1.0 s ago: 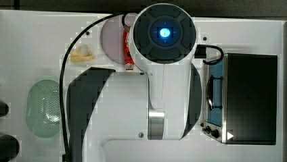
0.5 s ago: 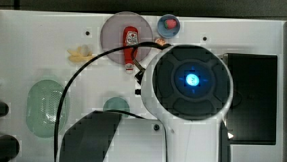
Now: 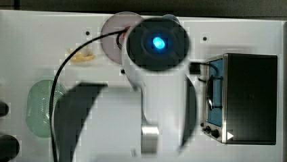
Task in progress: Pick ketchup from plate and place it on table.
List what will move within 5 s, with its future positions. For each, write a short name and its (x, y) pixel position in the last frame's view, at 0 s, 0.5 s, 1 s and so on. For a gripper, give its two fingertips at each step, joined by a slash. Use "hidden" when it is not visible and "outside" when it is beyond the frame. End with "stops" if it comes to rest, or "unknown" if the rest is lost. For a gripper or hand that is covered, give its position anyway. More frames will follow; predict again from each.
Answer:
red ketchup bottle: (130, 47) hidden hidden hidden hidden (131, 46) (132, 44) hidden hidden hidden (161, 95)
gripper: (158, 92)/(135, 71) (144, 78)/(123, 67) (144, 64)/(124, 60) (142, 49)/(123, 49) (139, 50)/(121, 50) (136, 48)/(123, 47) (138, 46)/(125, 45) (146, 42)/(130, 39) (164, 48)/(146, 42) (176, 81)/(160, 74) (170, 97)/(157, 91)

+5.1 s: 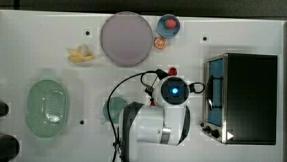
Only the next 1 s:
red ketchup bottle: (161, 95) (151, 98) (148, 99)
gripper: (168, 101)/(155, 94) (158, 100)/(144, 92) (159, 100)/(143, 90)

